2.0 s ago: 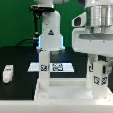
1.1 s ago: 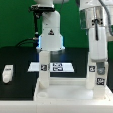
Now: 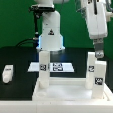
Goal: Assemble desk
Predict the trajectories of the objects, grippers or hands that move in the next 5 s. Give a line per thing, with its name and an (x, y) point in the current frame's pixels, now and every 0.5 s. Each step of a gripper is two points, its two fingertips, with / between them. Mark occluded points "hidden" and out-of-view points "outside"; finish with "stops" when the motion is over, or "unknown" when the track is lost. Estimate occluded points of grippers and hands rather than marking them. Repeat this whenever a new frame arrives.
gripper: (99, 54)/(100, 56) (92, 52)/(96, 54) (75, 48)/(86, 46) (52, 40)/(69, 36) (36, 38)/(56, 34) (14, 47)/(32, 44) (6, 52)/(23, 50) (5, 63)/(20, 62) (5, 65)/(20, 65) outside/(16, 68) (0, 72)/(16, 72)

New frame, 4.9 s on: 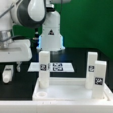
white desk leg: (8, 73) (13, 72) (18, 70) (16, 69) (19, 67) (20, 67) (21, 68) (26, 70) stops
gripper: outside/(15, 71) (4, 72)/(13, 72) (14, 70)/(21, 69) (11, 69)/(17, 67) (15, 68)/(18, 65) (20, 68)/(19, 65) (21, 68)/(17, 65) (27, 71)/(21, 68) (23, 69)/(14, 62) (18, 67)/(16, 59) (11, 67)/(20, 60)

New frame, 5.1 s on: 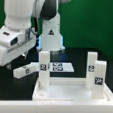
white desk leg: (25, 71) (25, 71) (25, 71) (25, 71) (25, 71) (25, 70) (25, 69) (25, 68) (23, 62) (16, 55) (15, 50)
gripper: (10, 67)/(21, 60) (7, 66)/(22, 61) (6, 65)/(23, 65) (11, 65)/(24, 67) (14, 64)/(26, 66) (14, 68)/(25, 69) (17, 70)/(27, 73) (20, 71)/(24, 72) (16, 58)/(21, 58) (10, 55)/(16, 54) (6, 51)/(13, 50)

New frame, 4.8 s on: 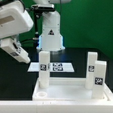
white desk leg: (99, 80) (99, 80) (99, 80) (99, 80) (99, 80) (99, 80) (99, 80) (96, 80) (96, 79) (96, 79) (98, 79)
white desk leg: (15, 50) (15, 50) (18, 52) (35, 61) (42, 66) (43, 71) (41, 74) (39, 76) (38, 76) (38, 76) (41, 77)
white desk top: (70, 89) (70, 89) (70, 89) (70, 89) (70, 89) (70, 89) (70, 89) (67, 89) (67, 89) (67, 89) (69, 89)
gripper: (8, 49)/(15, 48) (7, 46)/(16, 45) (13, 45)/(23, 44) (31, 52)/(41, 52) (34, 57)/(44, 57) (38, 64)/(48, 64) (37, 66)/(47, 67) (34, 69)/(45, 70) (33, 70)/(49, 70) (30, 67)/(53, 66) (31, 69)/(54, 68)

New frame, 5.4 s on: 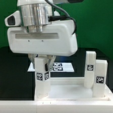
gripper: (38, 69)/(47, 70) (42, 69)/(43, 72) (37, 69)/(47, 71) (32, 70)/(52, 70) (30, 70)/(50, 69) (36, 69)/(44, 70) (41, 69)/(41, 72) (35, 67)/(49, 70) (28, 67)/(52, 67) (34, 67)/(47, 67) (37, 66)/(44, 68)

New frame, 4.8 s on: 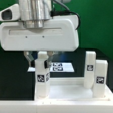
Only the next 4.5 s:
gripper: (35, 67)/(45, 67) (38, 66)/(41, 69) (40, 66)/(38, 68) (40, 66)/(51, 70) (35, 67)/(55, 69) (37, 68)/(49, 69) (41, 67)/(43, 70) (42, 68)/(42, 70) (38, 67)/(53, 70) (31, 69)/(54, 69)

